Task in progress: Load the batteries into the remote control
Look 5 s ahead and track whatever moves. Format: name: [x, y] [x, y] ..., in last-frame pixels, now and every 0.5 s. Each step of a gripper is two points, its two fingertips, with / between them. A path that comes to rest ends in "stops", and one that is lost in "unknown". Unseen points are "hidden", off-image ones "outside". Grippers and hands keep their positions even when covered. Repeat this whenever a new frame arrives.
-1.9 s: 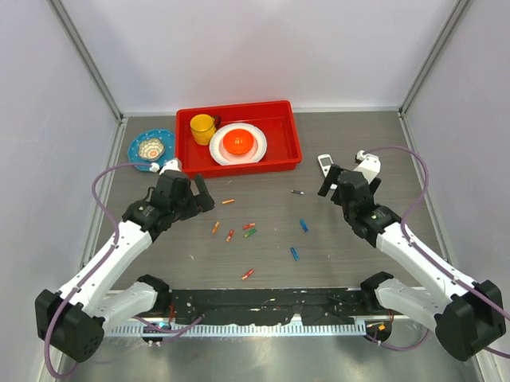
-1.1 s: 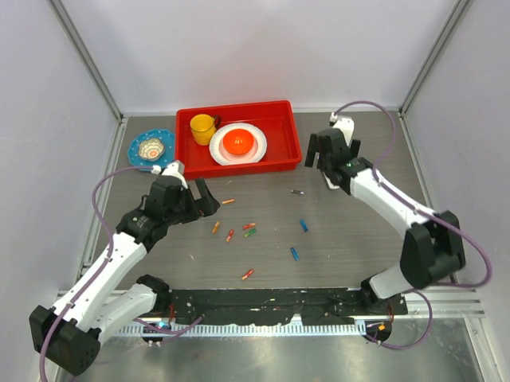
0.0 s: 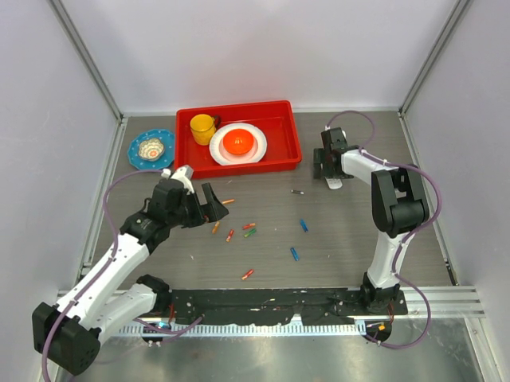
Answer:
white remote control: [330, 172] [330, 171] hidden hidden hidden [268, 224] stops
robot's left gripper: [204, 217]/[227, 211] [204, 217]/[227, 211] [201, 217]/[224, 210] [198, 214]/[220, 206] [189, 219]/[211, 208] [187, 218]/[208, 207] [187, 218]/[208, 207] [199, 219]/[220, 211] [240, 216]/[267, 215] [253, 212]/[280, 213] [254, 217]/[278, 220]
robot's right gripper: [321, 178]/[343, 177] [325, 179]/[338, 179] [332, 169]/[347, 170] [287, 218]/[303, 217] [273, 227]/[287, 229] [264, 231]/[279, 233] [257, 231]/[278, 233] [270, 197]/[298, 200] [305, 212]/[333, 212] stops

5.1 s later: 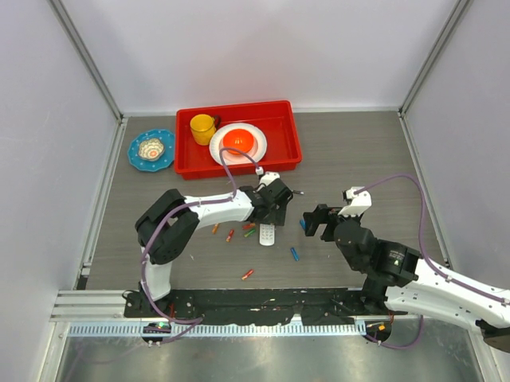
white remote control: [268, 224] [266, 224] [266, 222] [255, 196] [247, 207] [249, 202] [252, 204] [252, 204] [253, 204] [257, 200] [267, 189]
robot's left gripper: [253, 218]/[277, 221] [257, 218]/[274, 220] [261, 217]/[274, 218] [252, 186]/[263, 185] [246, 193]/[250, 193] [248, 190]/[250, 192] [252, 192]/[253, 194] [254, 191]/[254, 193] [254, 191]/[254, 193] [255, 191]/[255, 193] [234, 179]/[246, 176]
robot's right gripper: [305, 214]/[332, 213] [306, 216]/[333, 215] [307, 216]/[334, 216] [299, 210]/[323, 211] [265, 223]/[279, 216] [266, 219]/[271, 215] [256, 220]/[260, 217] [252, 220]/[252, 218] [250, 219]/[249, 217] [250, 222]/[248, 220] [261, 207]/[271, 201]

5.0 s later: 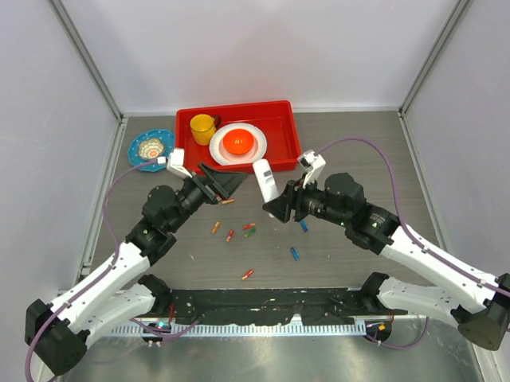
white remote control: [268, 189] [271, 200] [272, 207] [270, 206] [270, 206] [266, 205] [262, 205] [250, 210] [248, 209] [255, 217] [255, 218]
white battery cover: [271, 199] [274, 210] [274, 216] [273, 216] [273, 216] [271, 215] [267, 215] [256, 220] [253, 218] [259, 227] [260, 228]
robot's left gripper: [232, 177]/[245, 173] [245, 193]/[263, 189] [264, 199]/[278, 196] [267, 197]/[277, 195] [270, 196]/[278, 195] [274, 197]/[277, 196] [264, 192]/[268, 192] [251, 198]/[254, 198] [248, 197]/[252, 197] [257, 206]/[262, 208] [257, 207]/[262, 208]
robot's right gripper: [264, 206]/[275, 200] [275, 226]/[288, 218] [273, 226]/[286, 218] [271, 225]/[284, 218] [270, 225]/[283, 217] [270, 225]/[283, 218] [269, 220]/[292, 210] [275, 222]/[290, 220] [277, 220]/[292, 220] [274, 227]/[287, 228] [277, 231]/[282, 234]

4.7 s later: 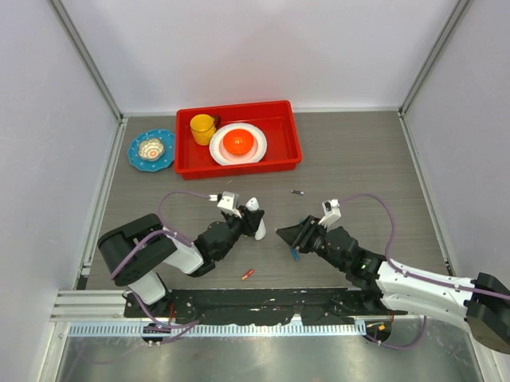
robot's right gripper: [278, 230]/[283, 232] [271, 232]/[275, 235] [267, 232]/[271, 236] [266, 236]/[270, 240] [266, 235]/[269, 239] [264, 232]/[267, 236] [264, 231]/[266, 235] stops

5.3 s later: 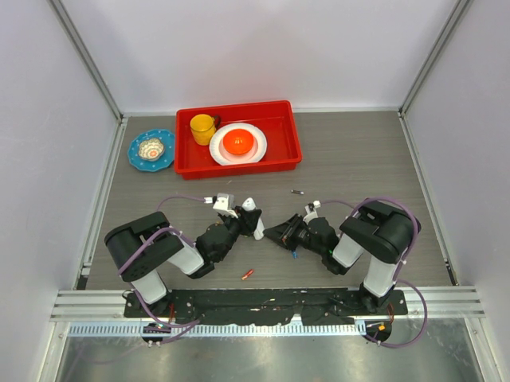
white remote control: [253, 219] [253, 220] [253, 220] [252, 222] [251, 221] [250, 220] [251, 220] [251, 220] [248, 219] [236, 207] [229, 214]
white battery cover: [260, 228] [261, 228] [261, 228] [261, 230] [261, 229] [262, 227] [263, 229] [270, 234] [278, 240] stops
robot's left gripper: [255, 209]/[260, 210] [255, 209]/[260, 210] [254, 210]/[259, 211] [254, 212]/[259, 212] [253, 211]/[258, 212] [250, 209]/[255, 210] [252, 210]/[257, 211] [252, 211]/[257, 211] [251, 209]/[256, 210] [241, 174]/[245, 173] [238, 207]/[239, 206]
robot's right gripper: [264, 231]/[265, 233] [266, 232]/[267, 234] [267, 233]/[268, 235] [267, 233]/[268, 236] [266, 231]/[269, 235] [267, 228]/[271, 231] [269, 230]/[273, 233] [273, 233]/[277, 236] [275, 230]/[281, 232] [284, 194]/[295, 195] [294, 214]/[306, 212]

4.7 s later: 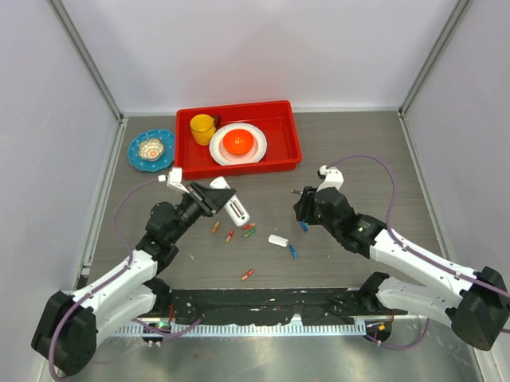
white remote control: [229, 201] [228, 226] [228, 232] stops
blue battery: [304, 225] hidden [304, 225] hidden hidden hidden hidden hidden [296, 217] [287, 221] [283, 222]
robot's left gripper: [232, 190]/[234, 189] [232, 213]/[233, 214] [232, 220]/[232, 220] stops
robot's right gripper: [295, 207]/[308, 207] [290, 217]/[303, 215] [295, 214]/[306, 212] [303, 230]/[312, 228] [304, 228]/[313, 228] [302, 229]/[311, 228] [304, 228]/[310, 228] [302, 226]/[303, 226] [293, 223]/[294, 223] [291, 221]/[291, 221] [284, 223]/[284, 222]

